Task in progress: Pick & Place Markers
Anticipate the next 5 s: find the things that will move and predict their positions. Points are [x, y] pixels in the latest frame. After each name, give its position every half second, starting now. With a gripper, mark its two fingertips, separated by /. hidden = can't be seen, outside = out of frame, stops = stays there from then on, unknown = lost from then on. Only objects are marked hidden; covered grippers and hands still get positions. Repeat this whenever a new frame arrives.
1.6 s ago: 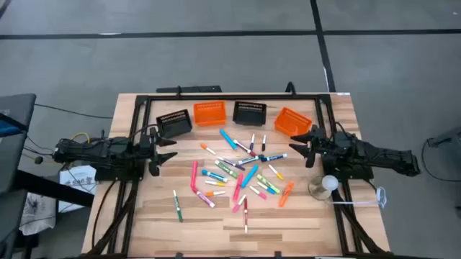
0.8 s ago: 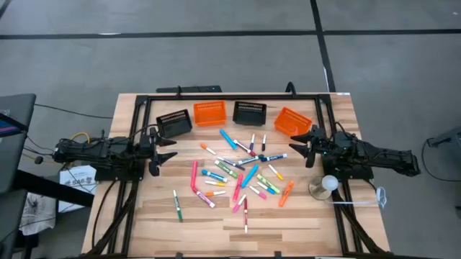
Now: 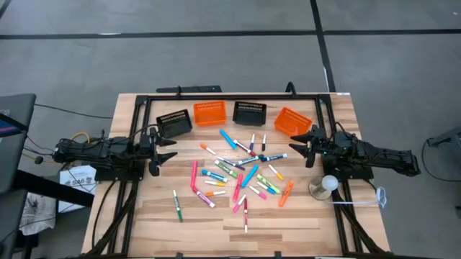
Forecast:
robot's left gripper: [178, 143]/[178, 153] [178, 143]/[178, 153] [177, 143]/[178, 153] [177, 141]/[177, 152] [176, 141]/[177, 151] [180, 142]/[180, 150] [203, 152]/[204, 160] [213, 155]/[216, 159] [212, 148]/[217, 151] [197, 156]/[205, 159] [186, 170]/[195, 171]

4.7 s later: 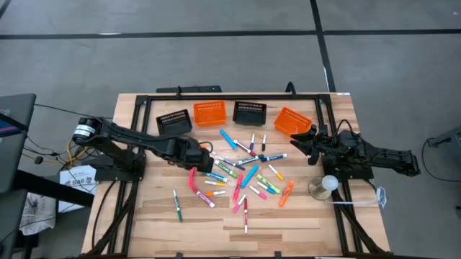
pink highlighter: [192, 174] [192, 174] [192, 174] [192, 174] [192, 174] [192, 174] [192, 174] [192, 174] [190, 173] [188, 168] [188, 161]
robot's left gripper: [193, 165]/[202, 167] [186, 169]/[195, 170] [185, 171]/[195, 173] [183, 170]/[193, 172] [184, 166]/[194, 168] [185, 165]/[194, 166] [188, 170]/[195, 171] [190, 172]/[195, 173] [190, 171]/[193, 172] [190, 164]/[193, 166] [193, 159]/[195, 162]

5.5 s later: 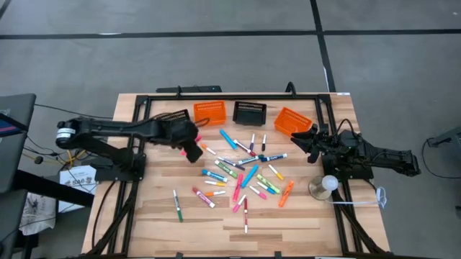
pink highlighter: [191, 145] [176, 123] [176, 123] [175, 123] [174, 122] hidden hidden hidden hidden hidden [175, 124]
robot's left gripper: [194, 141]/[196, 144] [179, 120]/[181, 122] [177, 117]/[178, 119] [177, 120]/[179, 123] [177, 120]/[179, 124] [176, 115]/[179, 121] [189, 118]/[192, 124] [204, 140]/[207, 146] [220, 146]/[225, 149] [225, 141]/[230, 144] [228, 131]/[233, 133]

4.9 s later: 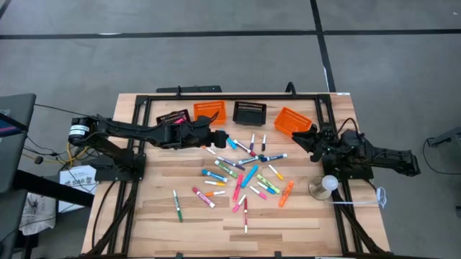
robot's left gripper: [225, 135]/[229, 135] [241, 123]/[246, 124] [246, 125]/[251, 125] [250, 124]/[255, 123] [249, 113]/[253, 111] [242, 108]/[247, 106] [235, 133]/[241, 130] [229, 140]/[235, 136] [227, 141]/[233, 137] [225, 143]/[230, 139] [219, 146]/[224, 142]

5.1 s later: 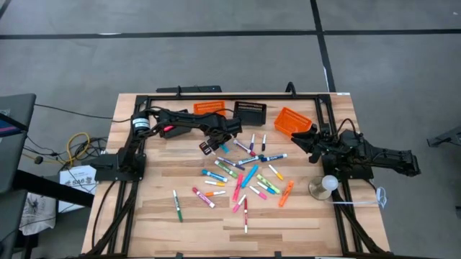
blue highlighter: [220, 142] [221, 141] [221, 141] [221, 141] [221, 141] [219, 142] [221, 142] [223, 142] [223, 141] [218, 137] [206, 133]
robot's left gripper: [218, 146]/[224, 142] [218, 145]/[224, 142] [217, 145]/[223, 142] [216, 145]/[222, 142] [216, 145]/[222, 141] [218, 143]/[220, 141] [219, 141]/[222, 139] [223, 143]/[225, 141] [224, 143]/[227, 141] [223, 140]/[226, 139] [208, 131]/[211, 130]

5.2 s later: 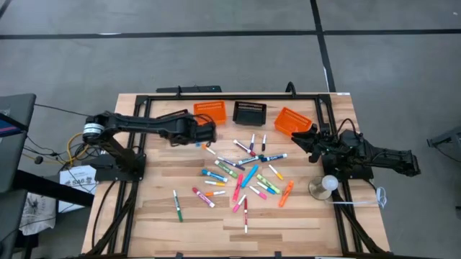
blue highlighter: [197, 133] [178, 121] [173, 118] [171, 118] [169, 117] [170, 118] [172, 119] [172, 119] [172, 119] [173, 122] [175, 125]
robot's left gripper: [194, 134]/[198, 133] [177, 118]/[180, 119] [176, 114]/[179, 116] [169, 119]/[172, 121] [170, 115]/[173, 117] [172, 120]/[174, 122] [173, 120]/[175, 123] [174, 120]/[176, 123] stops

